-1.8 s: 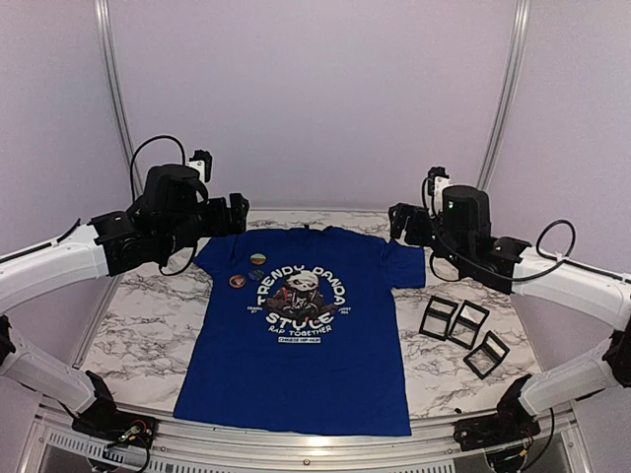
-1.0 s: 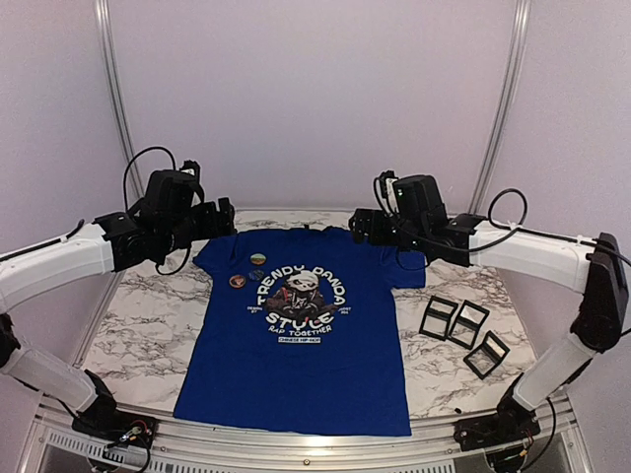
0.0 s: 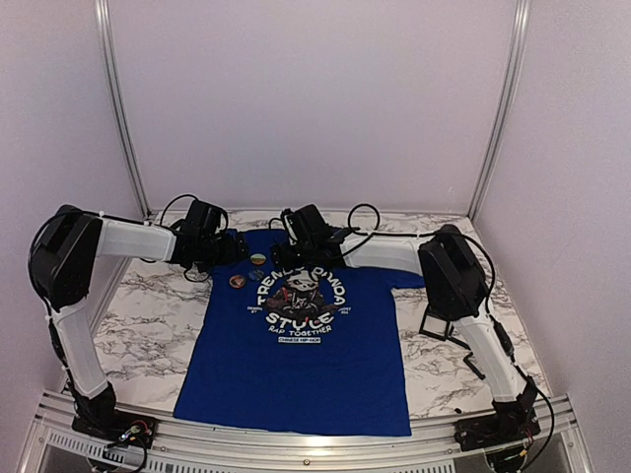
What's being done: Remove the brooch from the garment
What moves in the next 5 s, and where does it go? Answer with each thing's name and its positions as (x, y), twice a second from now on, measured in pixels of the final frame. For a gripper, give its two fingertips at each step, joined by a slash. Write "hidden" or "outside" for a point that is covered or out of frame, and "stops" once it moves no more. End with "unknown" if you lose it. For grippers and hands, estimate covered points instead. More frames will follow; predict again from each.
blue panda T-shirt: (301, 333) (301, 333) (301, 335) (301, 340) (301, 342) (301, 342) (301, 343) (301, 344) (301, 344) (299, 346) (298, 348)
round green and yellow brooch: (257, 259) (257, 259) (255, 265) (261, 276) (263, 280) (263, 280) (261, 282) (259, 285) (258, 289) (254, 283) (251, 282)
robot's left gripper: (216, 259)/(247, 249) (217, 269)/(246, 257) (207, 282)/(237, 269) (209, 297)/(240, 283) (211, 290)/(237, 280) (238, 278)/(250, 273) (232, 305)/(242, 301) (231, 312)/(239, 308) (228, 314)/(237, 309) (230, 293)/(241, 288) (232, 284)/(246, 277)
robot's right gripper: (274, 259)/(303, 252) (275, 272)/(303, 263) (281, 281)/(309, 271) (288, 298)/(317, 286) (280, 281)/(310, 269) (274, 267)/(300, 258) (277, 275)/(303, 265) (273, 287)/(294, 278) (275, 291)/(275, 291) (264, 276)/(264, 276) (260, 281)/(260, 281)

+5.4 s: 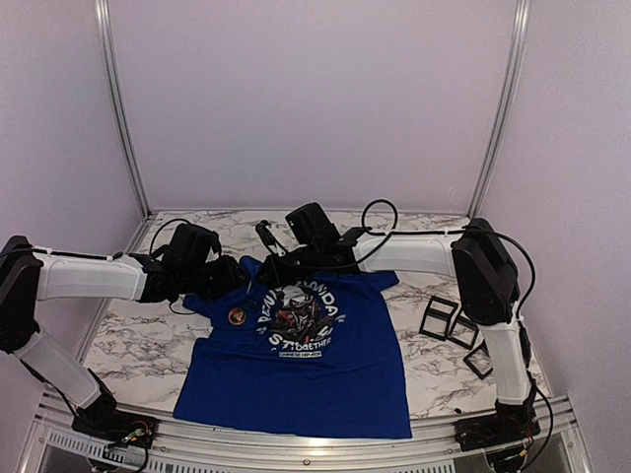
robot's left gripper: (235, 283)/(248, 276) (236, 287)/(247, 281) (239, 297)/(252, 291) (242, 287)/(249, 283) (245, 284)/(246, 284) (253, 283)/(253, 283) (257, 285)/(257, 285) stops
robot's right gripper: (256, 280)/(256, 280) (256, 280)/(256, 280) (254, 277)/(254, 277) (254, 278)/(254, 278) (259, 277)/(259, 277) (277, 281)/(277, 281) (289, 284)/(289, 284) (279, 278)/(291, 275) (271, 280)/(282, 279) (271, 286)/(287, 285) (274, 286)/(282, 285)

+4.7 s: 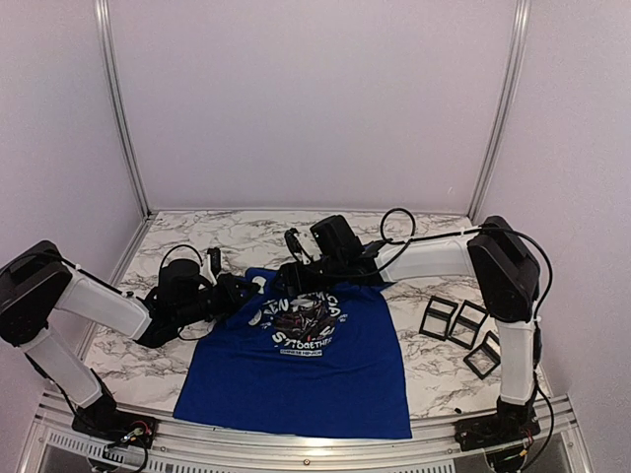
round green and yellow brooch: (258, 285) (257, 285) (257, 290) (260, 294) (262, 296) (262, 298) (258, 300) (253, 294) (252, 284) (253, 279) (255, 276)
robot's left gripper: (258, 288)/(258, 288) (257, 288)/(258, 287) (254, 292)/(261, 286) (247, 292)/(257, 287) (254, 289)/(263, 285) (258, 294)/(261, 293) (257, 298)/(257, 298) (253, 292)/(253, 291) (248, 277)/(248, 277) (249, 273)/(249, 273) (254, 271)/(254, 271)
robot's right gripper: (272, 286)/(292, 284) (274, 286)/(275, 286) (273, 289)/(273, 289) (274, 294)/(274, 294) (274, 296)/(274, 296) (275, 297)/(275, 297) (278, 297)/(278, 297) (273, 290)/(273, 290) (266, 295)/(266, 295) (266, 295)/(266, 295) (280, 282)/(289, 282)

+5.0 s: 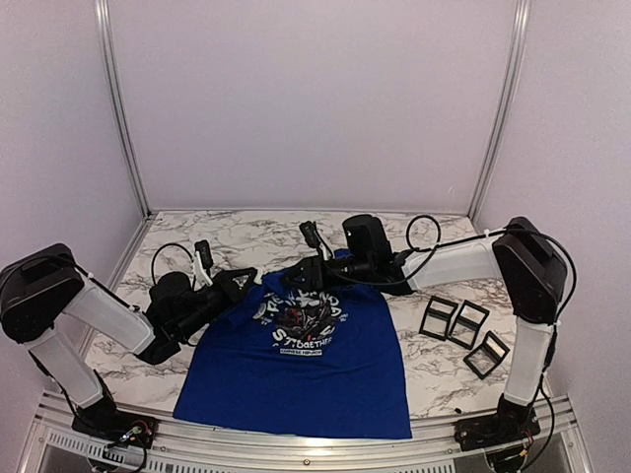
round green and yellow brooch: (255, 276) (260, 278) (263, 279) (264, 280) (263, 284) (262, 287) (264, 294) (266, 298) (268, 297) (266, 295) (270, 282)
robot's left gripper: (255, 272)/(255, 271) (258, 275)/(259, 275) (259, 276)/(259, 276) (260, 277)/(260, 276) (253, 273)/(259, 268) (247, 277)/(255, 274) (251, 279)/(260, 279) (256, 296)/(262, 297) (264, 297)/(264, 297) (262, 297)/(263, 297) (267, 282)/(267, 282)
robot's right gripper: (280, 281)/(290, 281) (273, 272)/(283, 276) (272, 279)/(277, 282) (271, 283)/(272, 284) (271, 282)/(271, 282) (271, 289)/(271, 289) (274, 295)/(274, 295) (276, 298)/(276, 298) (276, 297)/(277, 296) (278, 287)/(286, 287) (275, 280)/(286, 284)

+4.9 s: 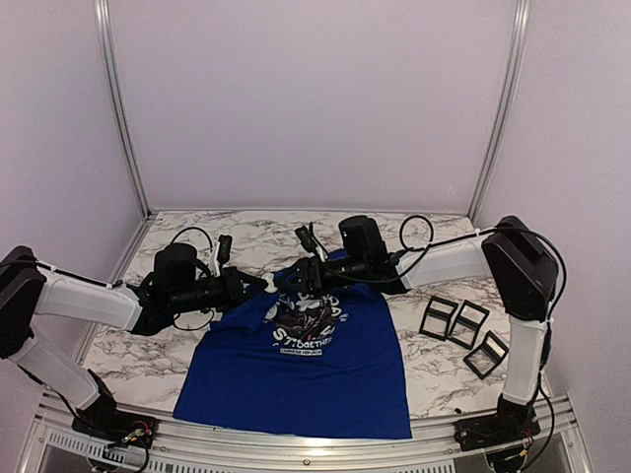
round green and yellow brooch: (269, 283) (271, 281) (273, 280) (274, 280) (274, 281) (273, 280) (273, 281) (272, 287) (269, 293) (265, 306) (261, 315)
robot's left gripper: (265, 285)/(266, 284) (269, 281)/(269, 280) (268, 282)/(269, 281) (270, 282)/(270, 282) (270, 283)/(270, 283) (270, 283)/(270, 283) (269, 283)/(270, 283) (268, 288)/(269, 288) (265, 294)/(266, 293) (260, 310)/(261, 310) (257, 315)/(258, 315)

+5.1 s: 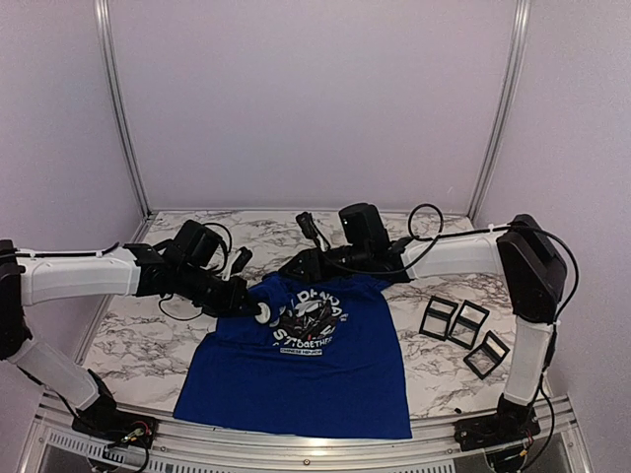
round green and yellow brooch: (261, 312) (266, 266) (266, 238) (271, 228) (275, 230) (276, 232) (278, 235) stops
robot's left gripper: (258, 312)/(258, 312) (261, 265)/(262, 265) (260, 240)/(261, 240) (266, 231)/(266, 230) (270, 233)/(270, 233) (273, 238)/(274, 237) (274, 239)/(275, 239) (275, 243)/(276, 242) stops
robot's right gripper: (280, 274)/(288, 273) (281, 256)/(293, 256) (282, 234)/(285, 238) (281, 234)/(283, 238) (282, 232)/(282, 235) (282, 232)/(282, 235) (282, 235)/(282, 236) (281, 242)/(281, 243) (281, 248)/(281, 249) (282, 244)/(282, 245) (282, 241)/(282, 242)

